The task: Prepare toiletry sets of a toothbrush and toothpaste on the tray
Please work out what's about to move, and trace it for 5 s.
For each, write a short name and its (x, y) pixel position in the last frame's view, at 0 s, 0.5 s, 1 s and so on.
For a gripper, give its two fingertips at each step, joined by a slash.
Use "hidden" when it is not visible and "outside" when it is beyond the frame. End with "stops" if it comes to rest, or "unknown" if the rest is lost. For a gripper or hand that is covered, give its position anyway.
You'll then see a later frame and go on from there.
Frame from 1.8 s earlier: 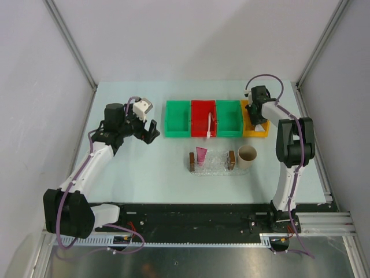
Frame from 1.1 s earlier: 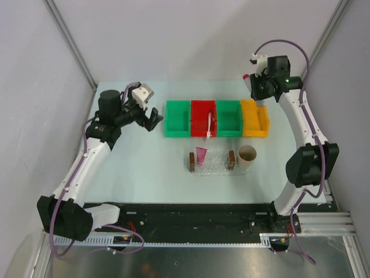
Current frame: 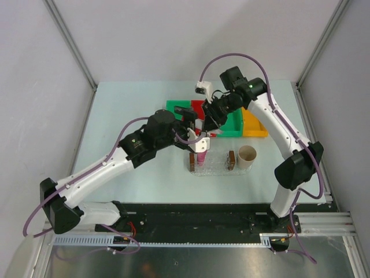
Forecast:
white toothpaste tube with red cap: (206, 127) (204, 132) (202, 134) (200, 134) (199, 132) (197, 130) (198, 129) (198, 128) (200, 126) (219, 126) (221, 141)
robot's left gripper: (193, 110)/(194, 133) (194, 117)/(193, 135) (194, 129)/(194, 130) (190, 135)/(190, 136) (184, 127)/(184, 128) (194, 138)/(194, 140) (196, 139)/(196, 140) (195, 137)/(196, 140) (193, 125)/(197, 146) (175, 114)/(184, 135) (153, 109)/(167, 127)
robot's right gripper: (203, 131)/(204, 129) (199, 138)/(200, 135) (199, 139)/(201, 135) (208, 129)/(213, 119) (216, 123)/(222, 109) (206, 129)/(209, 111) (200, 134)/(201, 120) (199, 130)/(199, 127) (204, 124)/(205, 122) (222, 125)/(223, 123) (223, 140)/(225, 138)

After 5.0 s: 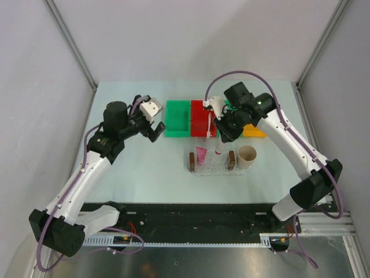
white toothpaste tube with red cap: (221, 143) (218, 146) (215, 149) (213, 151) stops
robot's left gripper: (152, 109)/(166, 126) (148, 110)/(163, 126) (148, 111)/(162, 127) (147, 113)/(162, 129) (147, 113)/(162, 129) (148, 114)/(162, 130) stops
robot's right gripper: (223, 141)/(225, 139) (217, 147)/(218, 145) (214, 149)/(215, 147) stops

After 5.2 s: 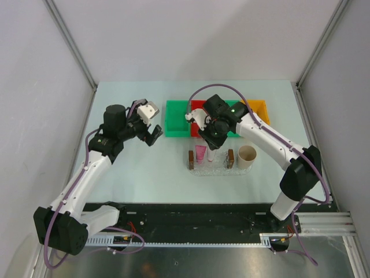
robot's right gripper: (212, 148)/(213, 147) (211, 149)/(212, 147) (211, 149)/(212, 147) (213, 150)/(214, 148) (213, 152)/(214, 150) (211, 152)/(213, 149) (213, 146)/(217, 140) (217, 115)/(224, 109) (202, 109)/(209, 105) (203, 117)/(209, 114) (206, 123)/(211, 120)

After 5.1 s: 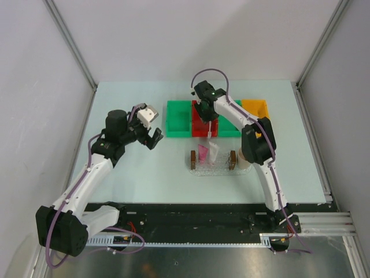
white toothbrush: (210, 126) (209, 124) (209, 123) (211, 111) (202, 109) (197, 120) (196, 125) (195, 129) (194, 130) (194, 135) (196, 133)
robot's left gripper: (148, 121)/(163, 136) (149, 122)/(163, 137) (149, 123)/(163, 137) (150, 118)/(163, 133) (164, 104)/(175, 125) (174, 105)/(180, 127) (178, 111)/(180, 131) (180, 118)/(181, 129) (181, 126)/(181, 127) (181, 131)/(181, 132) (181, 134)/(181, 135)
robot's right gripper: (206, 123)/(212, 120) (207, 126)/(212, 123) (210, 125)/(211, 125) (210, 113)/(211, 113) (200, 108)/(201, 107) (192, 124)/(193, 124) (190, 130)/(190, 129) (188, 133)/(188, 132) (187, 135)/(187, 134) (187, 137)/(189, 133) (208, 115)/(213, 109)

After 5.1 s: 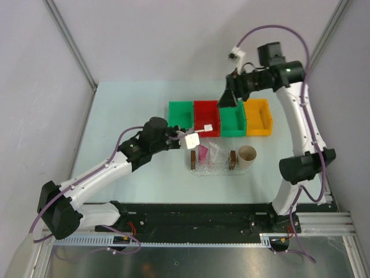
white toothbrush: (197, 131) (199, 101) (210, 97) (210, 95) (211, 96) (220, 101) (232, 119) (230, 132) (228, 139) (227, 142) (225, 144)
robot's left gripper: (181, 132)/(182, 133) (193, 112)/(194, 113) (208, 113)/(208, 114) (211, 113)/(211, 114) (209, 109)/(213, 117) (191, 101)/(203, 117) (160, 96)/(177, 108) (155, 96)/(172, 106) (152, 96)/(169, 106) stops
robot's right gripper: (217, 106)/(223, 100) (221, 103)/(229, 94) (206, 101)/(211, 91) (207, 93)/(209, 90) (208, 92)/(208, 92) (220, 91)/(220, 91) (231, 113)/(231, 113) (230, 128)/(230, 128) (227, 136)/(227, 136) (224, 138)/(224, 138) (224, 140)/(224, 140)

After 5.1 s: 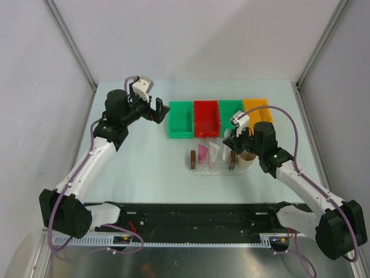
robot's left gripper: (152, 97)/(169, 107) (153, 98)/(169, 108) (153, 98)/(169, 108) (153, 98)/(169, 108) (153, 99)/(169, 109) (153, 100)/(169, 110) (153, 100)/(169, 110) (153, 100)/(169, 110) (153, 100)/(169, 110) (152, 100)/(169, 110) (140, 95)/(159, 103)
robot's right gripper: (224, 141)/(224, 141) (223, 141)/(223, 141) (222, 142)/(222, 142) (222, 142)/(222, 142) (222, 143)/(222, 143) (222, 143)/(222, 143) (222, 143)/(222, 143) (221, 144)/(223, 143) (223, 142)/(226, 140) (229, 138)/(233, 135) (247, 114)/(266, 109)

